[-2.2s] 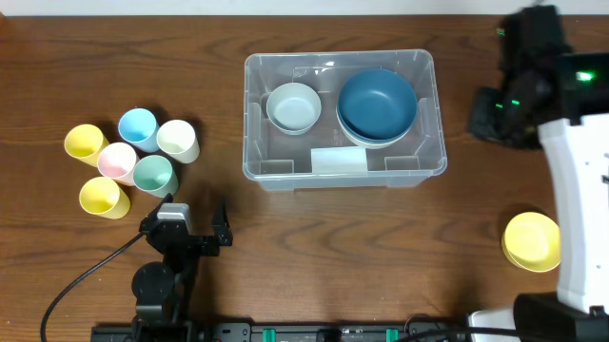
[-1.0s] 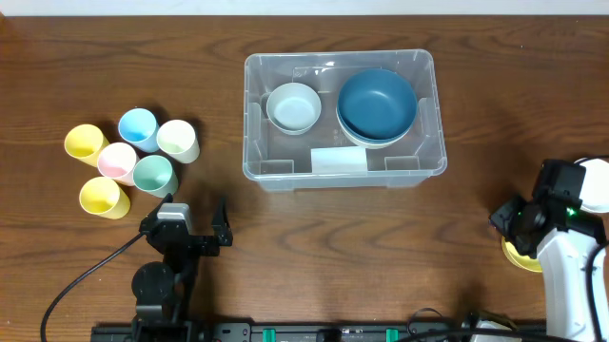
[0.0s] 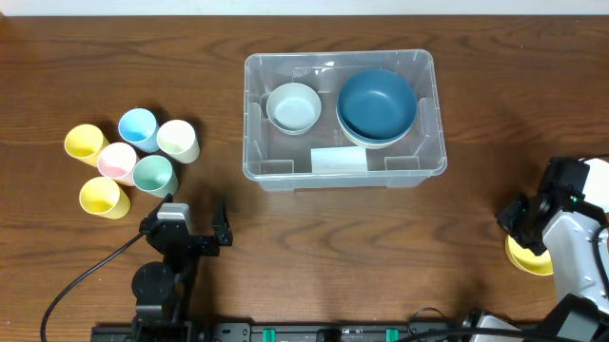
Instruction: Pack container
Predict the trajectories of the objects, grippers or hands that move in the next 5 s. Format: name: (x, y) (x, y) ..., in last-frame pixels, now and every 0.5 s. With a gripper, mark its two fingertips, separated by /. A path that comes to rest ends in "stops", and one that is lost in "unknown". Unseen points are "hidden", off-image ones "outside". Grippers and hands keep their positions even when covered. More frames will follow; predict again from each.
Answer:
small yellow bowl: (535, 246) (532, 253) (530, 245) (549, 109) (373, 49) (306, 82) (299, 95) (293, 105) stops
robot's right gripper: (511, 225)/(517, 231) (508, 230)/(513, 235) (511, 225)/(511, 225) (524, 98)/(524, 98) (349, 65)/(349, 65) (286, 102)/(286, 102) (280, 115)/(287, 109) (281, 124)/(295, 114) (395, 92)/(420, 89) (541, 137)/(563, 153) (577, 153)/(597, 169)

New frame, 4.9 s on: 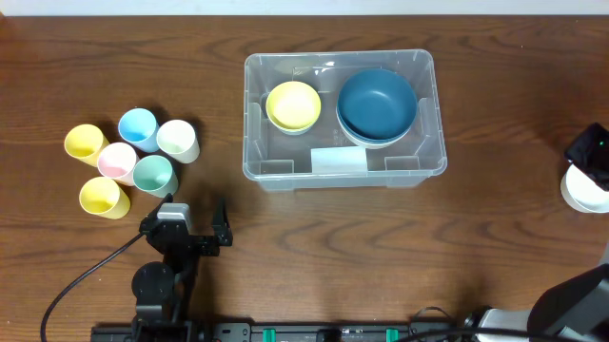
small white bowl: (589, 185) (585, 186) (583, 186) (583, 186) (580, 191) (558, 144) hidden hidden hidden (293, 105) (293, 105)
robot's right gripper: (573, 152)/(592, 168) (561, 166)/(579, 180) (553, 172)/(569, 184) (555, 172)/(568, 181) (554, 180)/(556, 182) (537, 154)/(537, 154) (413, 36)/(413, 36) (288, 91)/(288, 91) (280, 111)/(280, 111) (266, 132)/(290, 115) (326, 76)/(374, 55)

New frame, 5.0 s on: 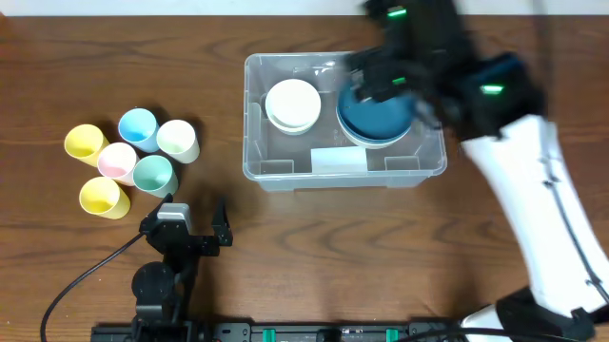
white cup: (178, 142) (178, 142) (178, 142) (178, 142) (178, 142) (178, 142) (178, 142) (183, 139) (171, 126) hidden hidden
robot's left gripper: (172, 195)/(221, 197) (172, 195)/(221, 197) (173, 201)/(221, 201) (152, 177)/(207, 174) (163, 137)/(216, 134) (181, 135)/(227, 133) (185, 136)/(224, 135) (205, 144)/(210, 143) (195, 120)/(196, 120) (301, 121)/(302, 121) (340, 140)/(341, 141)
robot's right gripper: (339, 69)/(391, 50) (500, 54)/(556, 75) (547, 63)/(597, 95) stops

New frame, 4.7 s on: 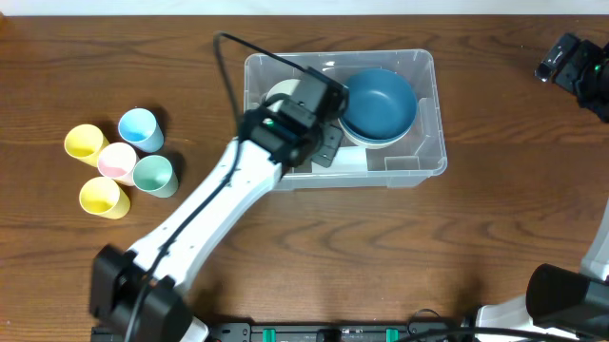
robot's left gripper: (320, 134)/(321, 135) (343, 144)/(344, 144) (343, 150)/(348, 153) (337, 146)/(355, 156) (315, 118)/(341, 131) (174, 128)/(204, 123) (159, 167)/(184, 159) (168, 178)/(192, 171) (180, 171)/(182, 170) (191, 174)/(192, 174) (253, 125)/(254, 126)

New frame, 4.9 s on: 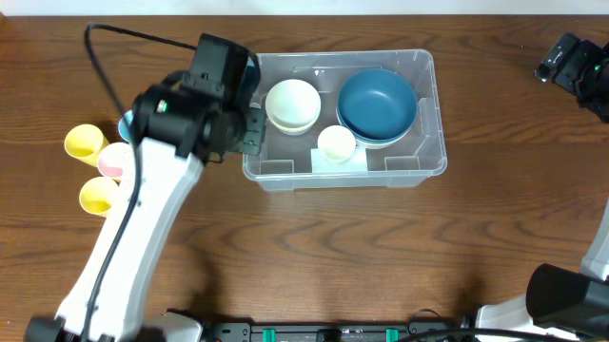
robot's left gripper: (243, 129)/(244, 130) (324, 126)/(325, 126) (341, 142)/(341, 143) (347, 145)/(347, 146) (346, 153)/(346, 153) (345, 161)/(346, 162) (336, 155)/(354, 168) (343, 163)/(344, 164) (336, 169)/(337, 170) (331, 167)/(331, 168) (332, 165)/(333, 166)

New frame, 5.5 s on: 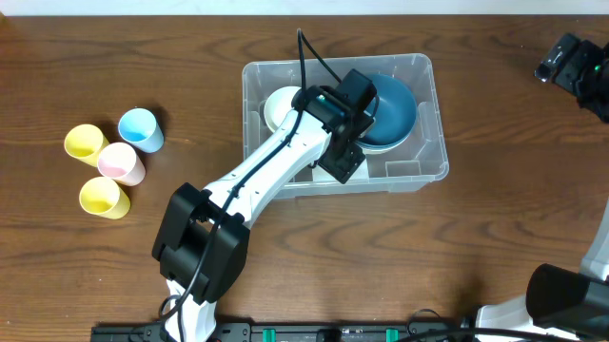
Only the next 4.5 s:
light blue cup: (141, 130) hidden hidden (141, 130) (143, 127) (151, 114) (160, 101) hidden hidden hidden
robot's left gripper: (322, 152)/(347, 172) (311, 126)/(347, 155) (151, 107)/(205, 102) (119, 105)/(168, 90) (147, 127)/(188, 119) (168, 123)/(169, 123) (175, 107)/(175, 107) (256, 88)/(257, 88) (336, 133)/(336, 134) (338, 144)/(342, 147)

